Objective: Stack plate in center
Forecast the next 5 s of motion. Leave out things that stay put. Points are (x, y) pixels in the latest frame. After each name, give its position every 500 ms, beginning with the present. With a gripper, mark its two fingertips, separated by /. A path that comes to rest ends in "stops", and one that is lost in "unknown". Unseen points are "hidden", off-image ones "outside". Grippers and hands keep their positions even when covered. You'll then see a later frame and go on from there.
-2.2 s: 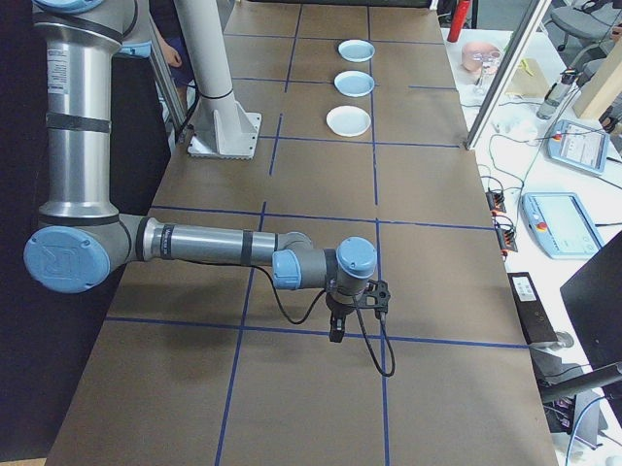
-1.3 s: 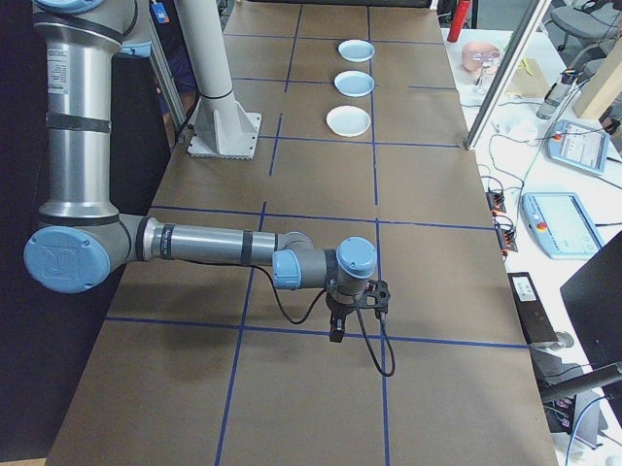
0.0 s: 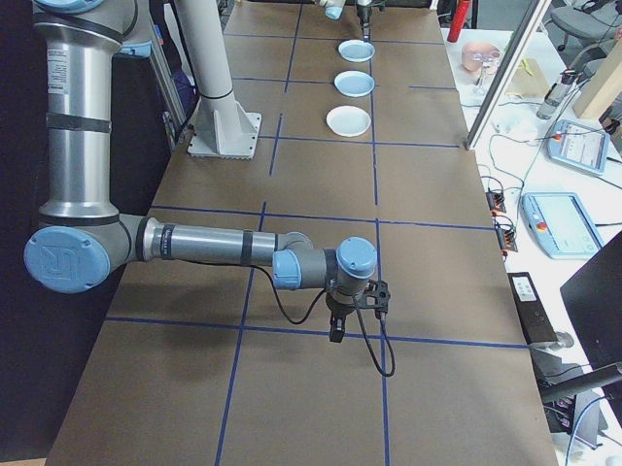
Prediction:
light blue plate: (356, 50) (356, 50) (358, 51) (360, 51) (367, 36) (373, 33) (378, 44) (374, 60) (366, 74) (359, 78) (354, 83)
right gripper: (366, 41)/(365, 37) (362, 45)/(362, 41) (361, 45)/(361, 42) (361, 44)/(361, 42) (367, 27)/(367, 25) (371, 23)/(371, 21) (373, 35)/(373, 33) (368, 52)/(368, 50) (360, 63)/(360, 61) (354, 64)/(354, 61) (348, 66)/(348, 61)

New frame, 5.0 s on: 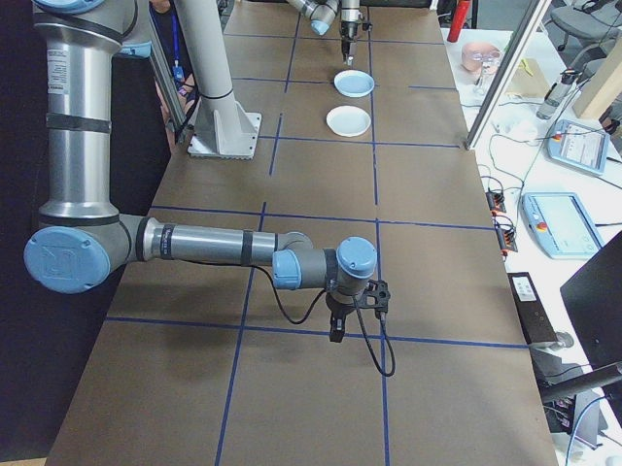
white plate: (348, 120) (348, 120) (348, 120) (348, 120) (348, 120) (348, 120) (350, 119) (354, 117) (353, 100) (352, 83) (351, 72)
right gripper: (348, 65)/(348, 60) (348, 76)/(348, 71) (347, 87)/(347, 82) (347, 97)/(347, 92) (347, 103)/(347, 99) (347, 109)/(347, 106) (348, 109)/(348, 106) (349, 104)/(349, 101) (349, 87)/(349, 85) (349, 71)/(349, 68) (350, 58)/(350, 56)

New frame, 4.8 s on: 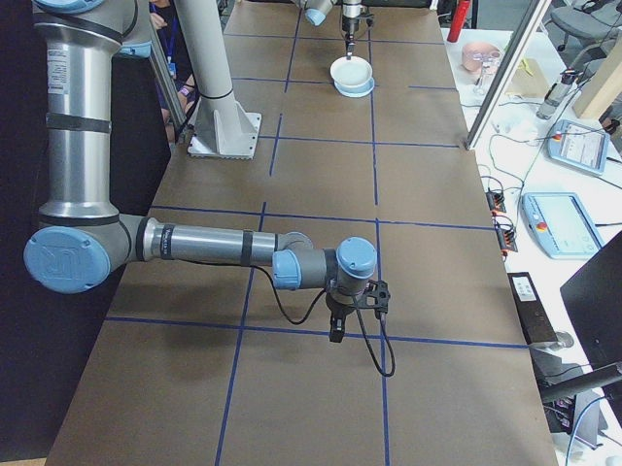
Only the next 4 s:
right gripper: (349, 59)/(349, 57) (353, 56)/(353, 52) (357, 52)/(357, 48) (360, 42)/(360, 37) outside outside outside outside outside

